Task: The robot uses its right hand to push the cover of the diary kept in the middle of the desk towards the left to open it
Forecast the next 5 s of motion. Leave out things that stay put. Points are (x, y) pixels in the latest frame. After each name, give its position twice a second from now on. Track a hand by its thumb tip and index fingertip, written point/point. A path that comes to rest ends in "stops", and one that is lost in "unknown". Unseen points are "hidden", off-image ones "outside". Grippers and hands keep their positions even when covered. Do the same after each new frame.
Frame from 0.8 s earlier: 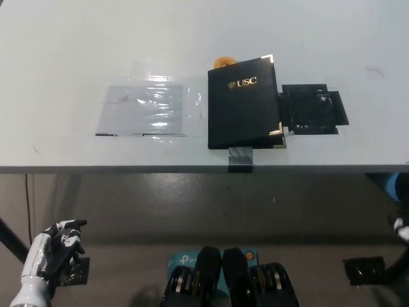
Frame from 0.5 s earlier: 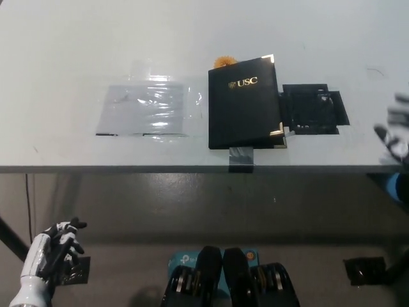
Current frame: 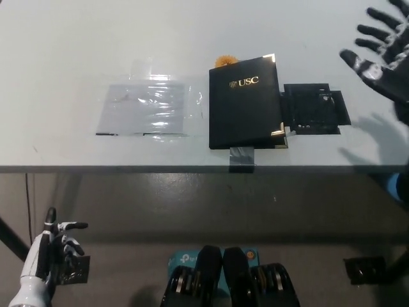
black USC diary: (245, 104) (245, 104) (245, 104) (245, 104) (245, 104) (244, 102) (240, 99) (224, 100) (208, 104) (202, 110) (206, 109)
left hand: (88, 225)/(52, 208) (89, 226)/(54, 209) (91, 225)/(55, 208) (93, 224)/(56, 207) (95, 221)/(59, 206) (98, 220)/(64, 206) (104, 219)/(69, 204) (108, 216)/(74, 198) (118, 211)/(86, 193) (127, 213)/(97, 193) (129, 221)/(99, 201)
right hand: (341, 53)/(389, 1) (282, 97)/(320, 75) (275, 97)/(305, 93) (275, 106)/(293, 98) (261, 118)/(283, 112) (235, 112)/(262, 105) (192, 96)/(226, 75) (170, 133)/(206, 92) (166, 164)/(194, 116) (154, 182)/(161, 122) (159, 188)/(159, 127)

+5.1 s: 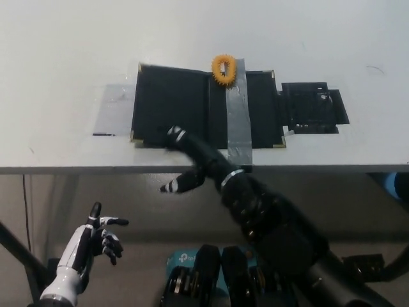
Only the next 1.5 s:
left hand: (128, 223)/(98, 203) (126, 229)/(95, 207) (121, 234)/(89, 212) (108, 230)/(74, 210)
right hand: (160, 189)/(160, 129) (187, 141)/(212, 77) (283, 153)/(320, 98) outside

